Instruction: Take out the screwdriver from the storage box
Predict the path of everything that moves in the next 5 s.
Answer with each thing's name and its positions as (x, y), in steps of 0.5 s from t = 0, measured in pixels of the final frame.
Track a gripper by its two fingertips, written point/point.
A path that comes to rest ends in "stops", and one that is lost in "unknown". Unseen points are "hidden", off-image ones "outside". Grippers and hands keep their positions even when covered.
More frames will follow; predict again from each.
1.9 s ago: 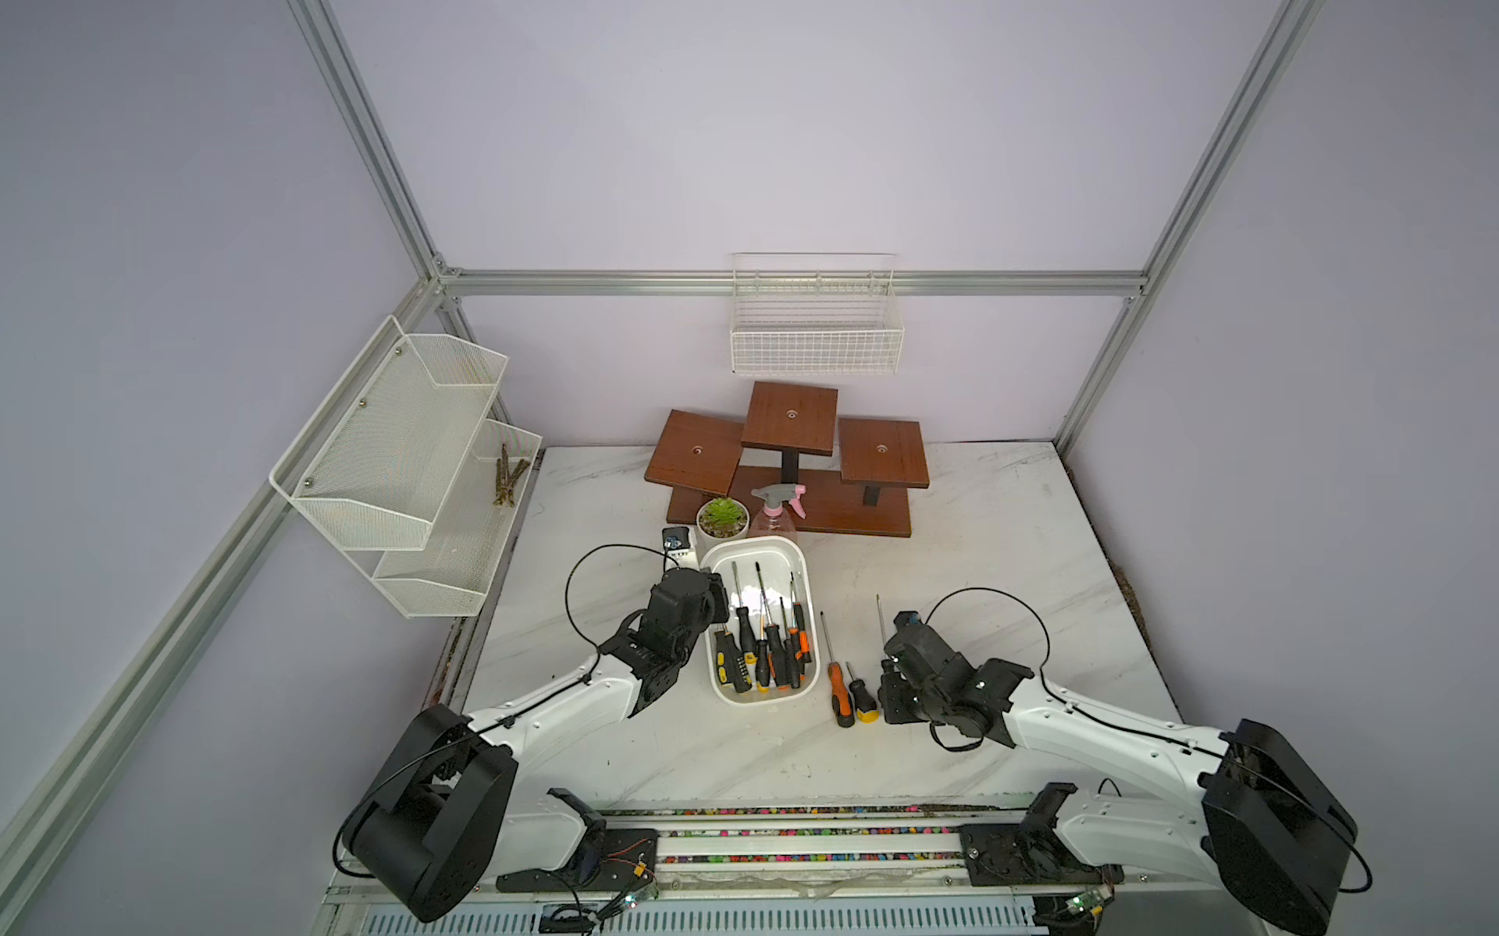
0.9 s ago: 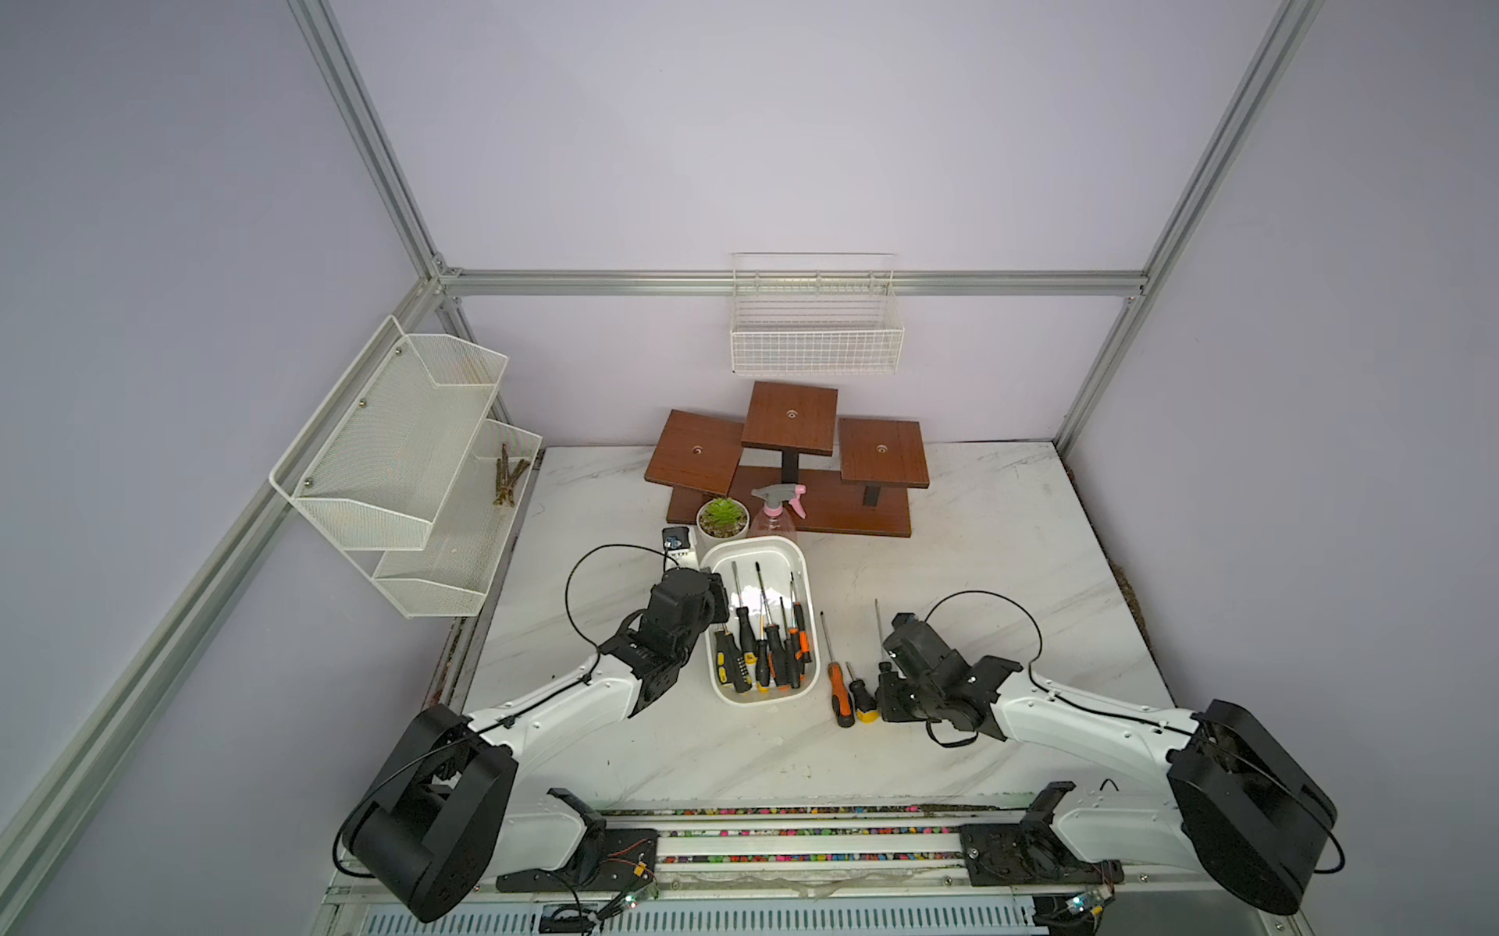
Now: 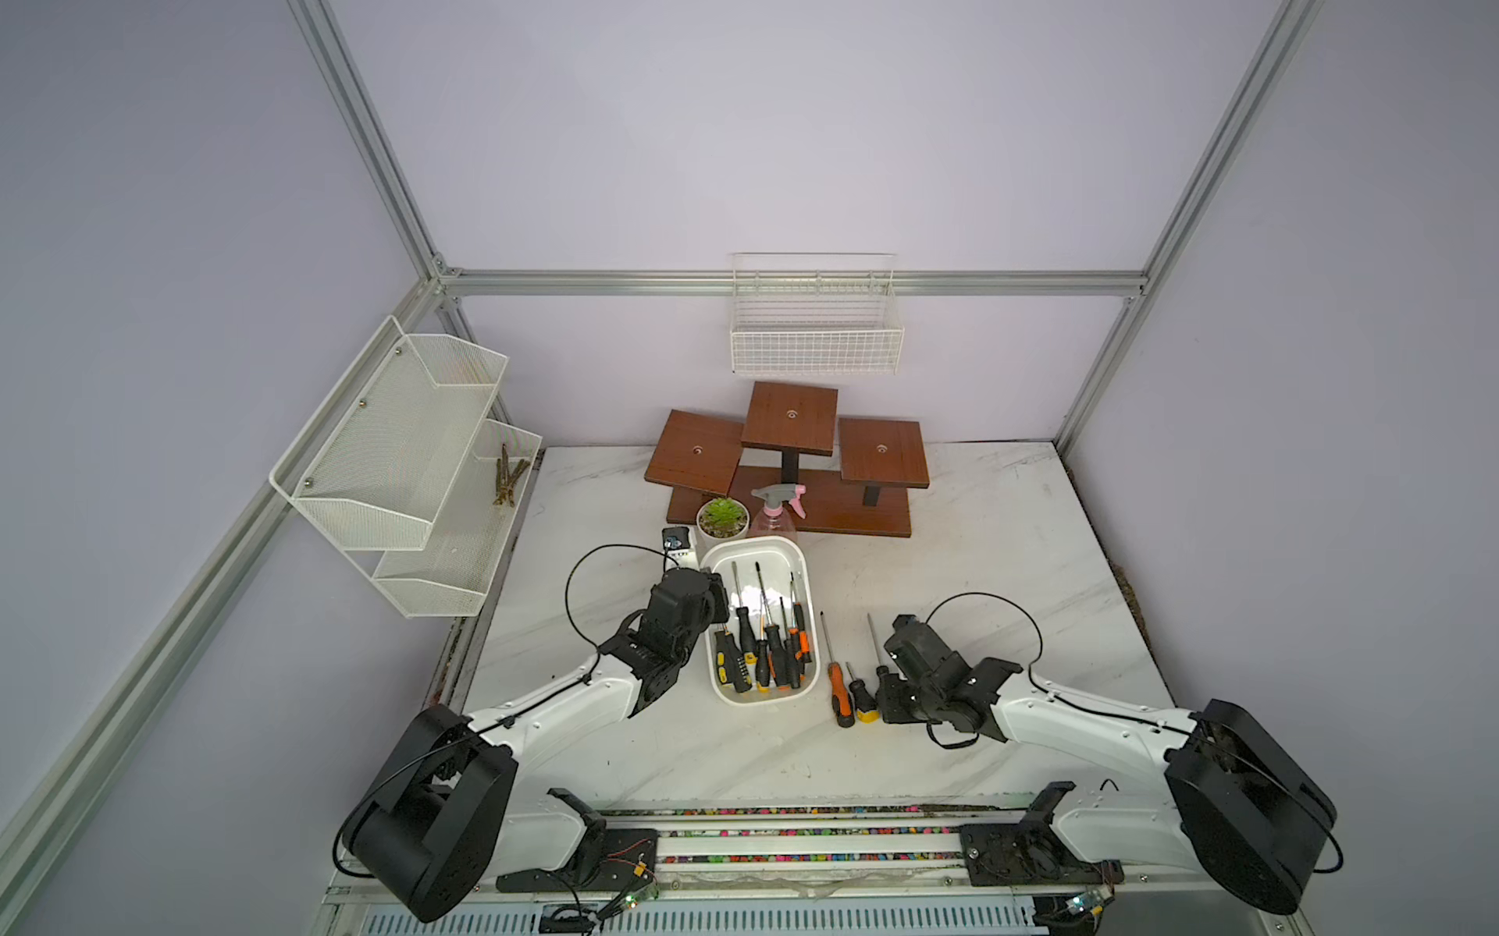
robot's right gripper: (878, 698)/(896, 698) (877, 691)/(896, 691) (868, 662)/(887, 661) (795, 638)/(816, 633) (761, 649)/(782, 644) (756, 642)/(775, 637) (757, 639)/(776, 634) (756, 629)/(775, 625) stops

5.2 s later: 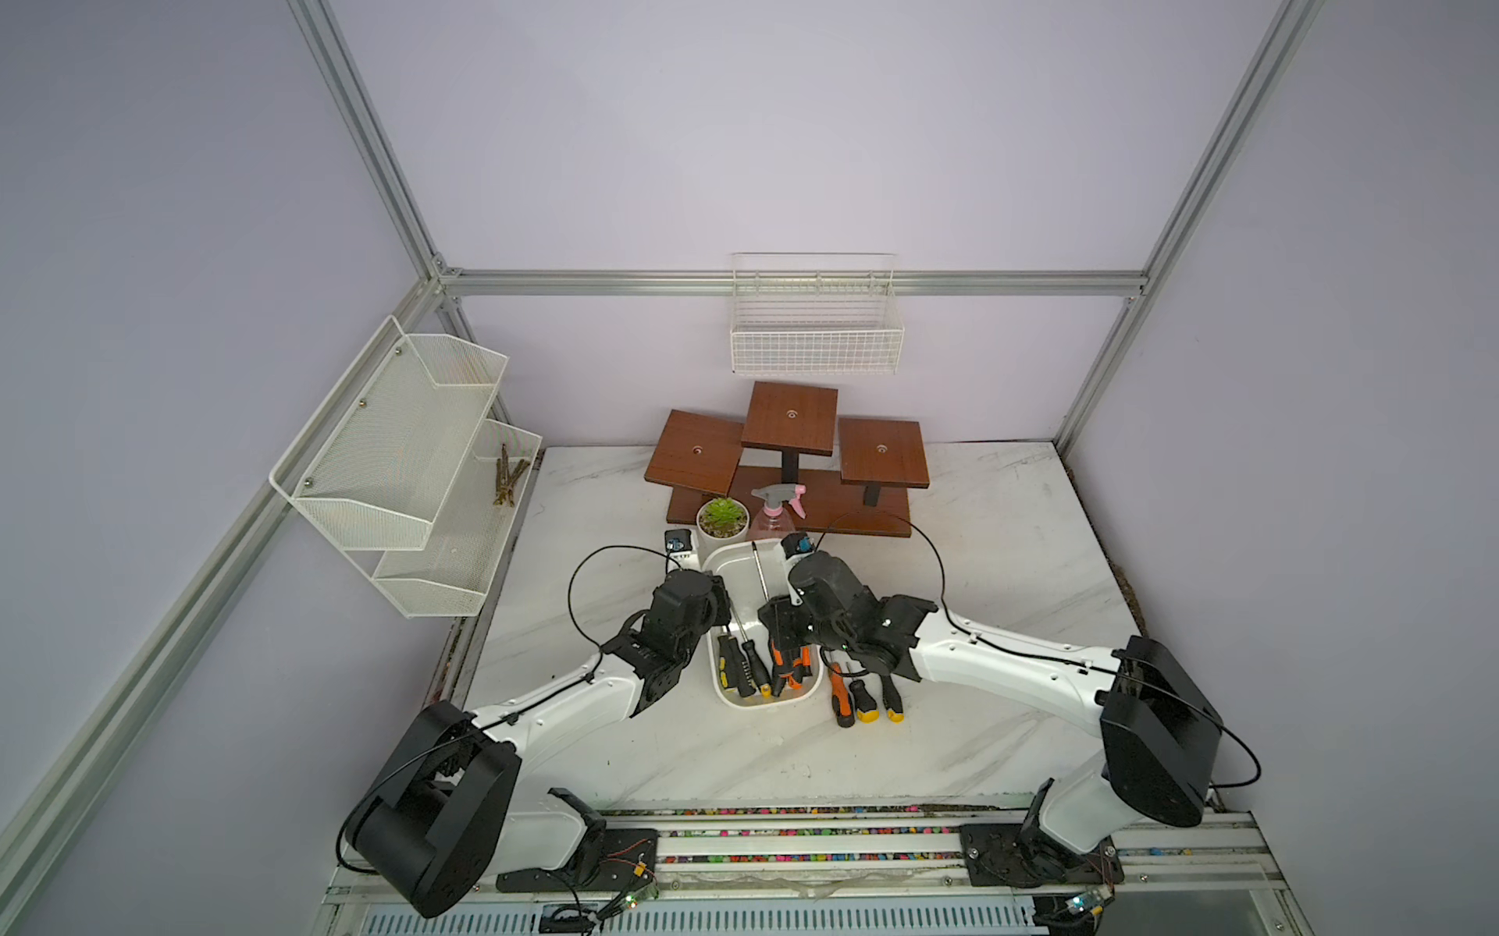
black screwdriver with orange cap: (771, 611) (846, 611) (906, 639) (918, 653) (916, 665) (913, 667) (911, 669) stops
robot's right gripper: (760, 614)/(773, 611) (834, 606)/(848, 604) (896, 635)/(910, 635) (908, 649)/(922, 648) (905, 659)/(920, 659) (902, 662)/(915, 662) (900, 664)/(914, 664) (899, 664)/(913, 664) (897, 664)/(915, 665) (895, 664)/(916, 664) (882, 635)/(915, 635)

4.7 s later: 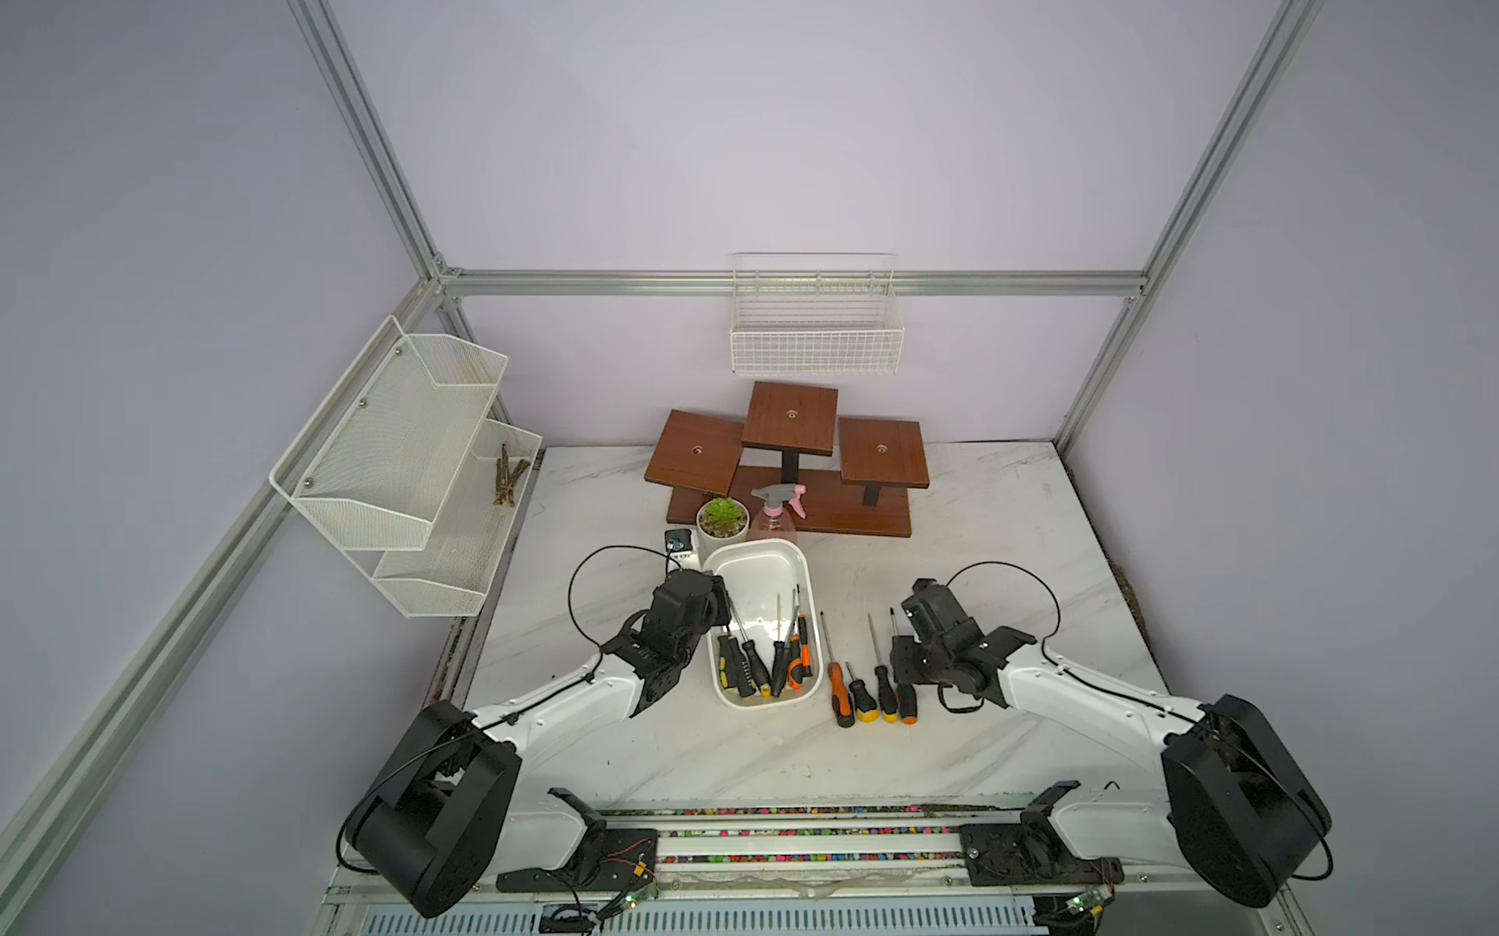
black screwdriver with yellow cap: (749, 651) (749, 651) (749, 651) (749, 651) (749, 651) (751, 651) (751, 649) (757, 640) (772, 625) (819, 614) (882, 613)
robot's right gripper: (892, 658)/(920, 658) (873, 625)/(908, 624) (801, 648)/(838, 640) (748, 653)/(783, 643) (740, 658)/(767, 647) (745, 655)/(769, 645) (746, 646)/(759, 641) (747, 640)/(757, 637) (763, 624)/(772, 621) (802, 614)/(812, 611) (875, 609)/(886, 607)

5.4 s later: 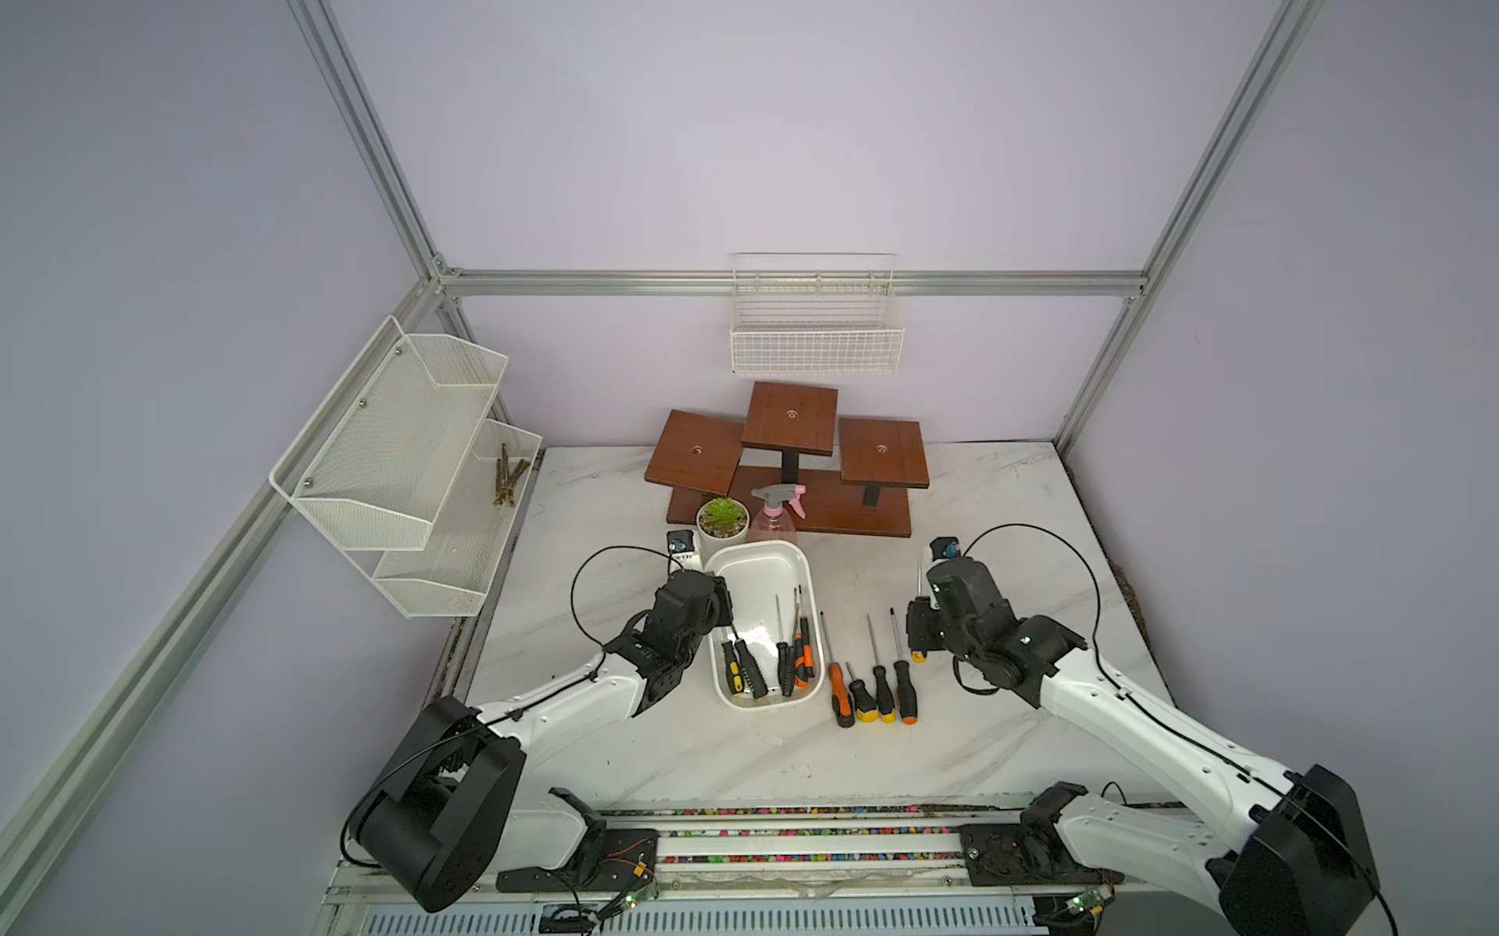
black screwdriver with yellow cap: (918, 615) (925, 639) (925, 655) (925, 670) stops
robot's right gripper: (911, 610)/(922, 610) (919, 632)/(930, 633) (919, 648)/(931, 648) (921, 663)/(932, 664) (920, 670)/(931, 670) (919, 668)/(930, 668) (917, 667)/(934, 667) (918, 647)/(935, 648) (833, 620)/(854, 618) (750, 651)/(769, 647) (734, 652)/(754, 647)

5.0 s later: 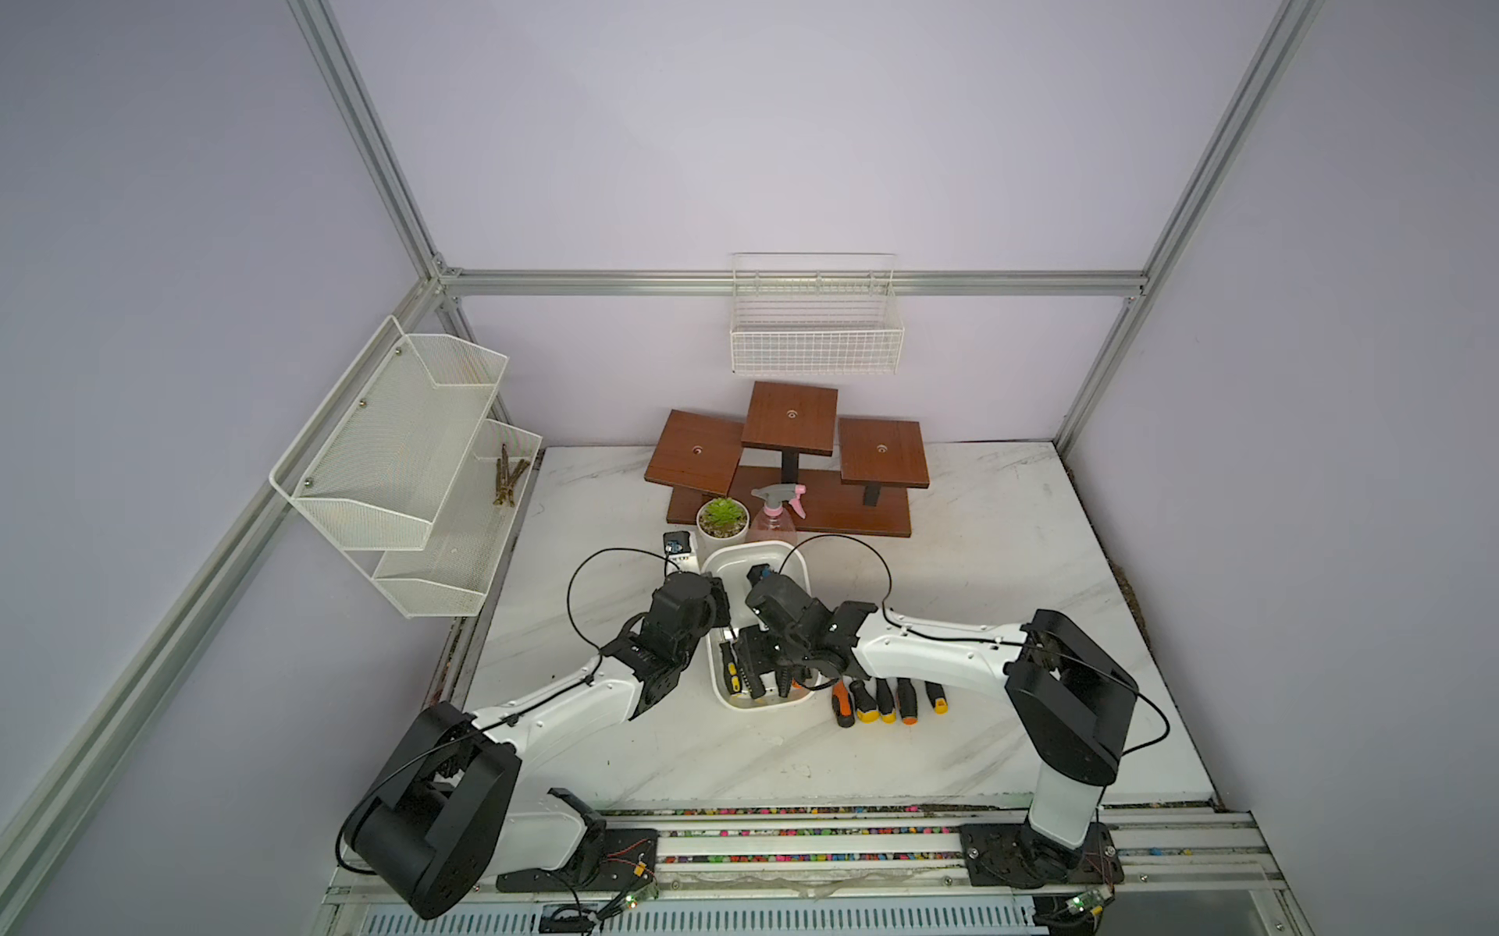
large black screwdriver: (742, 653) (742, 652) (742, 646) (748, 634) (776, 620) (838, 604) (917, 614) (937, 628) (949, 640) stops
robot's right gripper: (735, 652)/(754, 647) (732, 650)/(751, 644) (731, 643)/(747, 638) (736, 641)/(745, 638) (745, 625)/(755, 622) (829, 595)/(839, 593) (914, 612)/(925, 611) (936, 624)/(947, 623) (940, 635)/(950, 635) (941, 646)/(951, 646) (938, 647)/(948, 647)

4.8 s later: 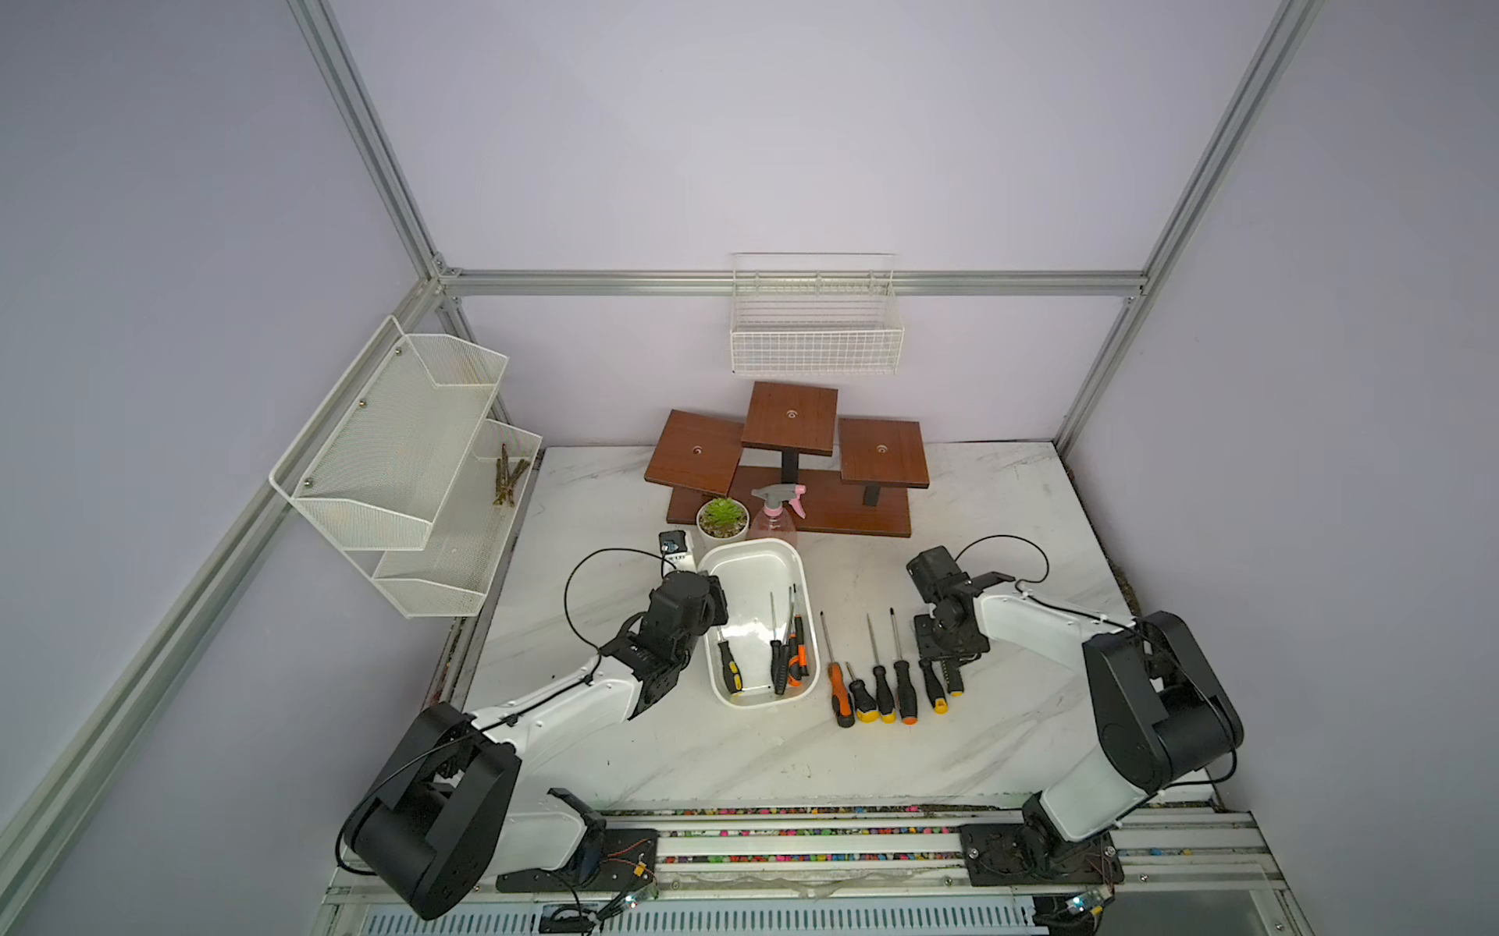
robot's right gripper: (938, 648)/(948, 647) (934, 646)/(952, 645) (932, 621)/(952, 621) (841, 613)/(860, 611) (772, 652)/(792, 648) (771, 668)/(791, 664) (762, 660)/(779, 657) stops

